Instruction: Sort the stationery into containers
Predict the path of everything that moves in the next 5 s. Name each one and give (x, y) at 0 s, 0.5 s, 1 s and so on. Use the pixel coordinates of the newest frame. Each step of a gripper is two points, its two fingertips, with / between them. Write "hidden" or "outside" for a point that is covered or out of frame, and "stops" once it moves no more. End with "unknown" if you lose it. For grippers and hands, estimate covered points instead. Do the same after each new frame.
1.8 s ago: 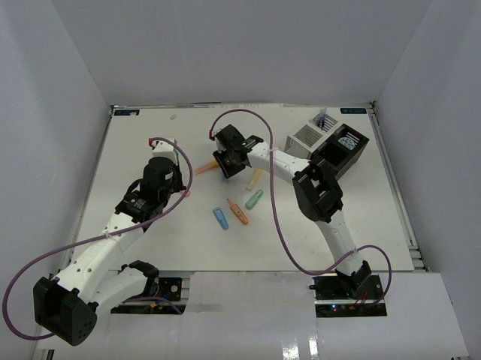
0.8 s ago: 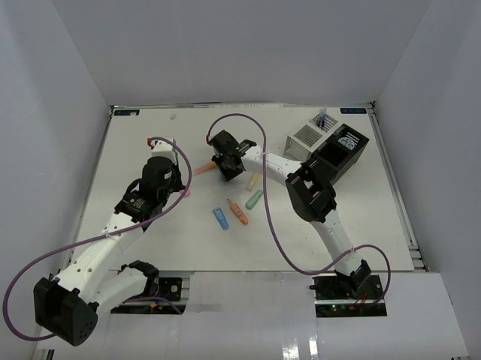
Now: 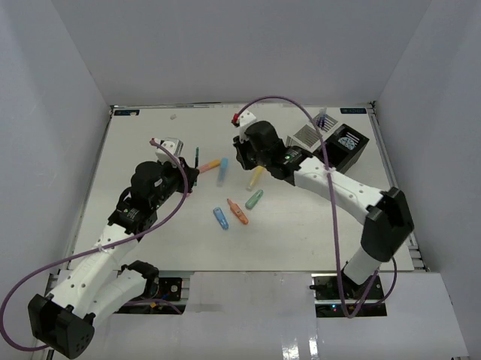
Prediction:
green pen: (196, 166) (225, 162) (224, 164) (223, 165) (222, 166) (222, 166) (223, 168) (223, 169) stops
clear pen cap: hidden (243, 127) (235, 130) (228, 133) (225, 135) (224, 137) (224, 141) (225, 143) (227, 143) (227, 145) (229, 148)
robot's left gripper: (196, 170)/(198, 170) (225, 165)/(226, 166) (223, 170)/(223, 171) (222, 170)/(223, 171) (222, 170)/(223, 171) (222, 170)/(223, 171) (222, 171)/(223, 172) (223, 173)/(223, 174) stops
robot's right gripper: (238, 158)/(241, 156) (243, 127)/(246, 125) (231, 130)/(234, 128) (226, 131)/(228, 129) (224, 134)/(226, 132) (223, 134)/(225, 133) (223, 139)/(225, 137) (224, 142)/(226, 140) (226, 141)/(228, 140) (225, 142)/(228, 141) (228, 147)/(230, 145)

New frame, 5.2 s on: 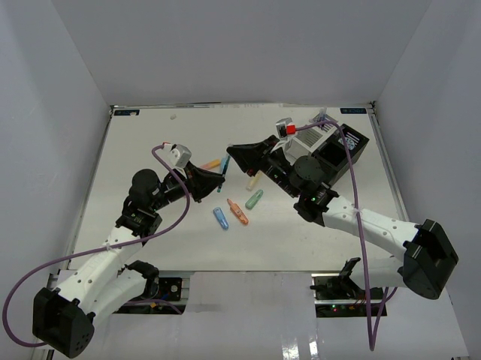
robot's right gripper: (228, 148)/(230, 146) (226, 154)/(232, 150) (227, 157)/(243, 146) (223, 142)/(240, 131) (225, 151)/(237, 144) (224, 151)/(228, 149) (221, 153)/(224, 150) (218, 157)/(221, 154) stops

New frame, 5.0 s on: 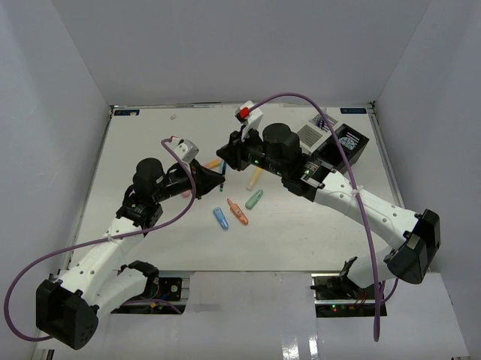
robot's right gripper: (217, 154)/(220, 152) (216, 154)/(220, 152) (216, 153)/(219, 151) (217, 161)/(220, 159) (218, 158)/(222, 156) (219, 169)/(228, 162) (217, 164)/(230, 153) (219, 165)/(232, 155) (216, 163)/(229, 151) (227, 169)/(233, 163) (226, 164)/(231, 160)

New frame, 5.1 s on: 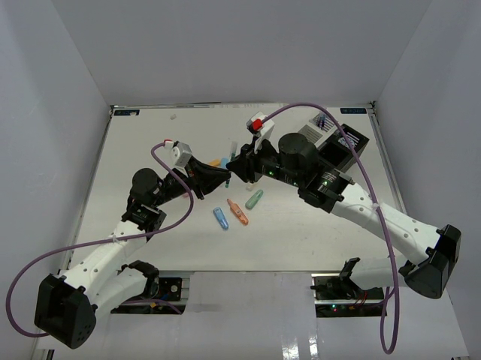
green pen: (231, 166) (229, 166) (234, 177) (238, 189) (239, 196) (237, 195) (237, 193) (240, 190) (244, 186) (247, 184) (249, 171)
clear pen cap: (234, 147) (229, 148) (232, 163) (235, 177) (236, 187) (233, 185) (233, 183) (236, 179) (241, 175) (244, 171) (249, 158)
robot's left gripper: (230, 172)/(230, 174) (230, 172)/(231, 174) (226, 170)/(234, 183) (232, 152)/(239, 168) (233, 166)/(237, 179) (234, 169)/(236, 176) (235, 173)/(235, 173) (239, 171)/(239, 171) (244, 166)/(244, 166) (249, 164)/(249, 164) (238, 158)/(246, 174)
robot's right gripper: (226, 164)/(231, 160) (226, 160)/(227, 159) (238, 172)/(240, 171) (241, 188)/(242, 186) (234, 194)/(235, 192) (232, 191)/(232, 189) (231, 191)/(231, 189) (234, 187)/(235, 185) (240, 181)/(241, 179) (243, 178)/(244, 176) (243, 168)/(244, 166)

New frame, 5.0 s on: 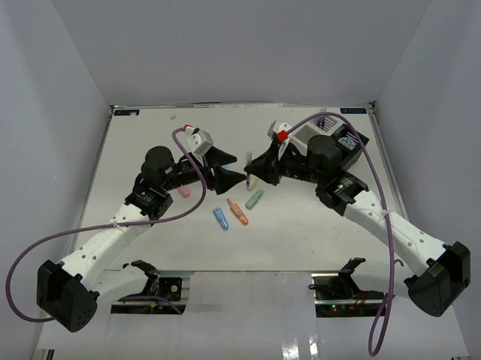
green pen: (249, 170) (283, 146) hidden hidden hidden hidden (325, 120) stops
clear pen cap: (249, 157) (284, 133) hidden hidden hidden hidden (326, 115) stops
light blue highlighter: (222, 172) (222, 172) (222, 172) (222, 172) (222, 172) (222, 172) (222, 172) hidden (223, 169) (226, 169) (265, 168)
robot's left gripper: (237, 158)/(246, 175) (204, 144)/(224, 159) (181, 153)/(206, 159) (178, 152)/(204, 158) (178, 152)/(204, 159) (181, 155)/(206, 160) (186, 168)/(211, 169) (214, 168)/(235, 170) (214, 172)/(230, 175) (223, 174)/(228, 175) (260, 172)/(264, 176)
robot's right gripper: (244, 167)/(245, 165) (271, 151)/(272, 150) (326, 106)/(329, 106) (327, 107)/(329, 107) (315, 113)/(337, 112) (321, 109)/(346, 108) (315, 163)/(337, 160) (311, 183)/(333, 178) (311, 185)/(332, 180) (310, 186)/(331, 181) (301, 178)/(319, 170)

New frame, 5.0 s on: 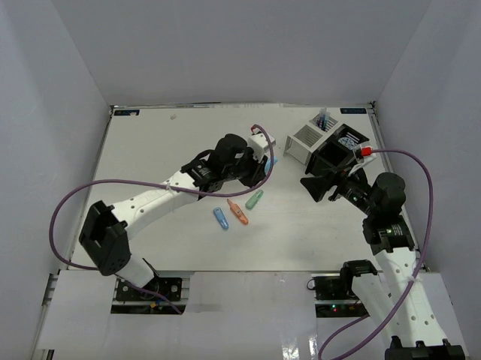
light blue highlighter: (267, 168) (271, 177) (267, 184) (266, 187) (303, 147) (345, 139) (347, 139) (346, 140) (345, 140) (335, 152) hidden
robot's left gripper: (260, 172)/(264, 176) (266, 183)/(269, 189) (264, 185)/(268, 190) (264, 185)/(268, 191) (244, 171)/(263, 186) (215, 159)/(237, 166) (221, 166)/(243, 173) (227, 177)/(248, 183) stops
robot's right gripper: (301, 178)/(319, 170) (284, 180)/(298, 174) (268, 179)/(281, 174) (268, 176)/(272, 175) (302, 140)/(306, 140) (354, 119)/(360, 120) (348, 123)/(355, 125) (344, 126)/(356, 128) (349, 122)/(356, 123) (336, 133)/(343, 133) (322, 152)/(340, 154)

